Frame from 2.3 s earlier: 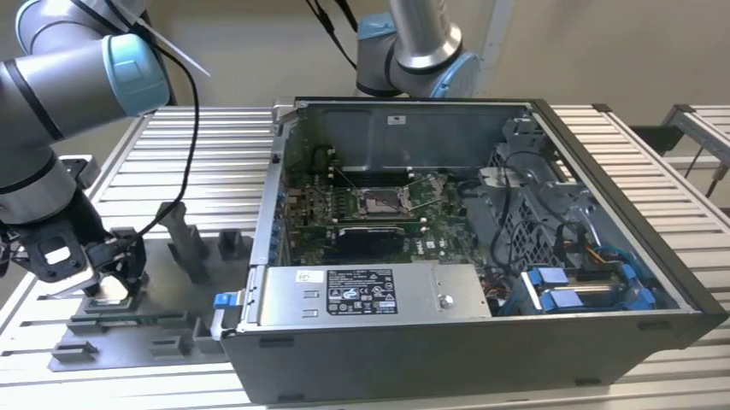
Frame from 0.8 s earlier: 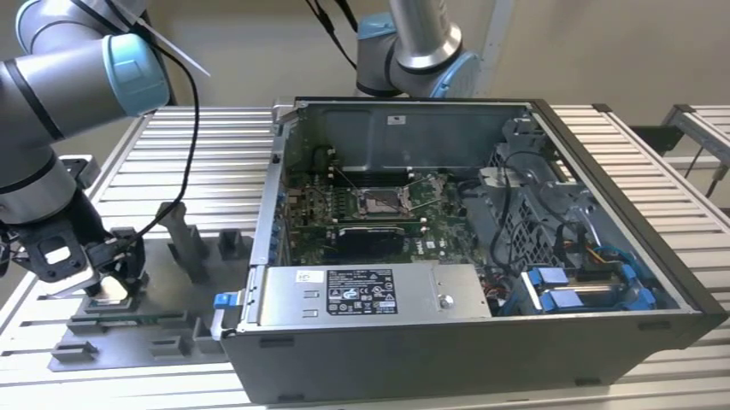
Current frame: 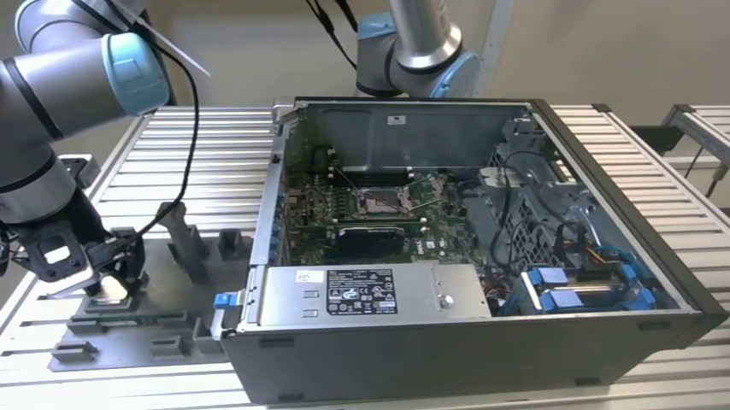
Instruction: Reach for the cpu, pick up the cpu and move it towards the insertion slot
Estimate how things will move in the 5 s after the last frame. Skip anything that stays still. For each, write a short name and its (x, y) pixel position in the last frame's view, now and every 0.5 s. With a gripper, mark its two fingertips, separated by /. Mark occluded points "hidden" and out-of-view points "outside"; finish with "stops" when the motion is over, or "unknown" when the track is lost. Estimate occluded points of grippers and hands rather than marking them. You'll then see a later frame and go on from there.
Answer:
square silver CPU: (111, 292) (109, 288) (108, 286) (107, 284) (105, 283) (104, 281) (103, 280) stops
gripper: (123, 289)/(123, 289) (122, 287)/(122, 287) (120, 285)/(120, 285) (119, 283)/(119, 283) (118, 281)/(118, 281) (117, 280)/(117, 280) stops

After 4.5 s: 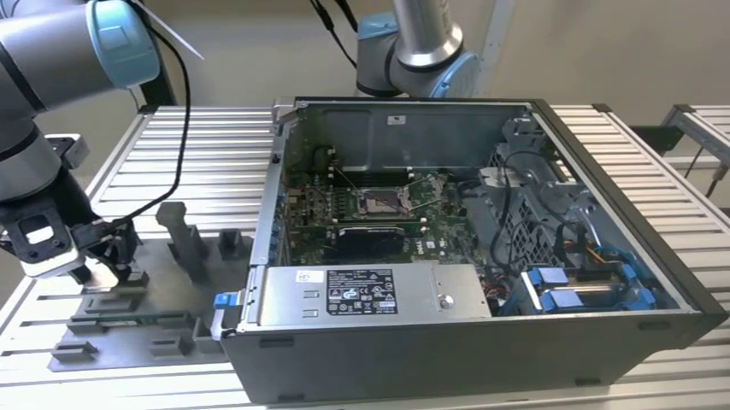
square silver CPU: (100, 278) (100, 276) (98, 274) (95, 271) (92, 268) (90, 265) (88, 263) (85, 260) (82, 255) (77, 249) (72, 243)
gripper: (115, 277)/(115, 277) (114, 275)/(114, 275) (112, 273)/(112, 273) (110, 270)/(110, 270) (108, 267)/(108, 267) (106, 264)/(106, 264) (104, 262)/(104, 262) (101, 259)/(101, 259) (99, 255)/(99, 255) (96, 251)/(96, 251) (92, 246)/(92, 246)

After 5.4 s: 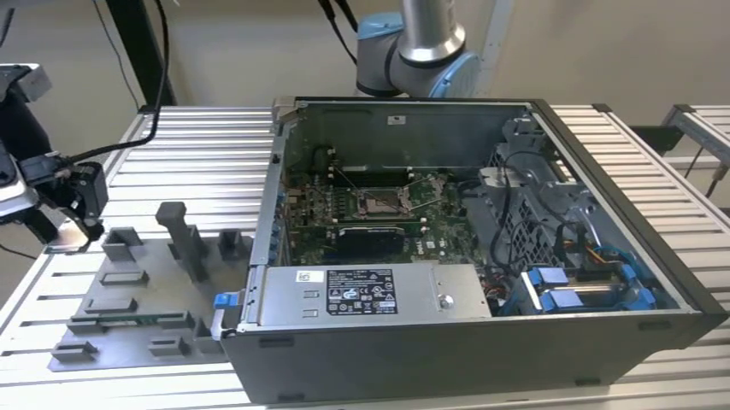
square silver CPU: (68, 238) (63, 231) (57, 224) (51, 217) (44, 211) (39, 204) (35, 198) (31, 194) stops
gripper: (85, 237)/(85, 237) (80, 230)/(80, 230) (74, 222)/(74, 222) (69, 215)/(69, 215) (64, 209)/(64, 209) (59, 202)/(59, 202) (55, 196)/(55, 196) (52, 191)/(52, 191) stops

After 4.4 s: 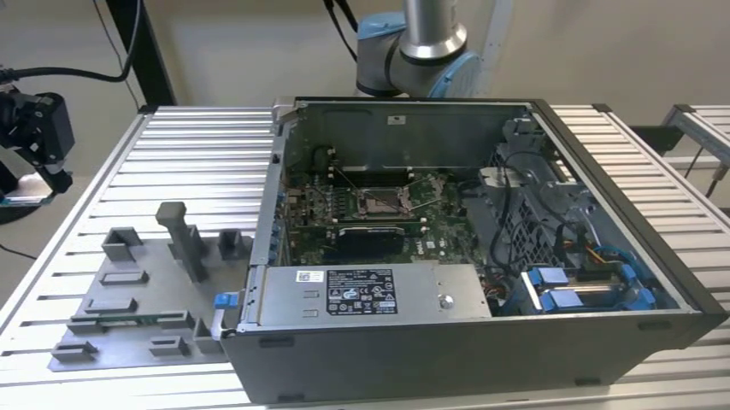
square silver CPU: (30, 191) (30, 191) (31, 190) (41, 190) (52, 189) (64, 188) (76, 187) (87, 187) (97, 187) (108, 186) (117, 186)
gripper: (49, 188)/(49, 188) (49, 188)/(49, 188) (50, 188)/(50, 188) (59, 187)/(59, 187) (70, 187)/(70, 187) (82, 187)/(82, 187) (93, 187)/(93, 187) (103, 186)/(103, 186) (113, 186)/(113, 186) (124, 186)/(124, 186) (134, 185)/(134, 185)

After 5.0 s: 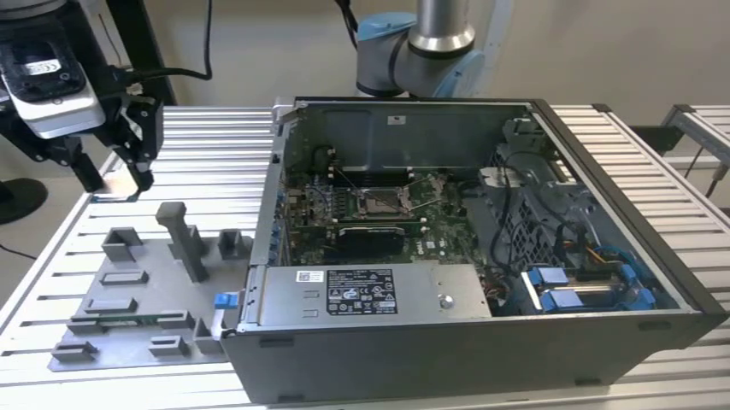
square silver CPU: (117, 186) (128, 185) (139, 185) (150, 184) (161, 184) (170, 183) (179, 183) (187, 182) (196, 182) (206, 182) (217, 182)
gripper: (134, 185)/(134, 185) (145, 185)/(145, 185) (156, 185)/(156, 185) (165, 184)/(165, 184) (175, 184)/(175, 184) (184, 184)/(184, 184) (194, 184)/(194, 184) (203, 183)/(203, 183) (214, 183)/(214, 183) (223, 183)/(223, 183) (231, 183)/(231, 183)

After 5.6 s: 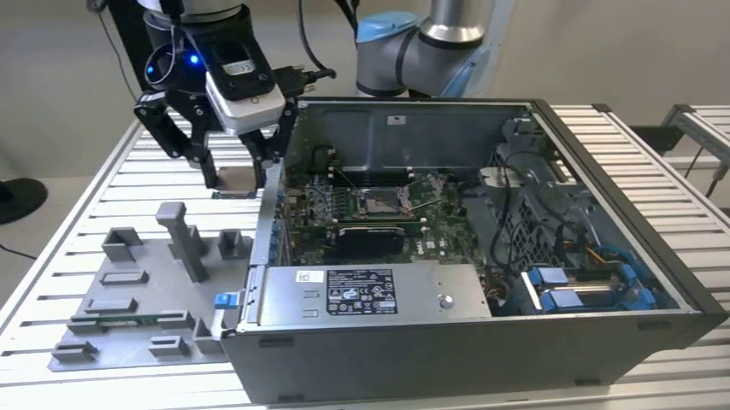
square silver CPU: (235, 181) (251, 180) (266, 180) (282, 179) (297, 179) (311, 178) (325, 178) (343, 177) (364, 177) (385, 176) (406, 176)
gripper: (247, 182)/(247, 182) (263, 182)/(263, 182) (278, 181)/(278, 181) (292, 181)/(292, 181) (304, 180)/(304, 180) (314, 180)/(314, 180) (330, 180)/(330, 180) (350, 179)/(350, 179) (370, 178)/(370, 178) (390, 178)/(390, 178) (410, 177)/(410, 177)

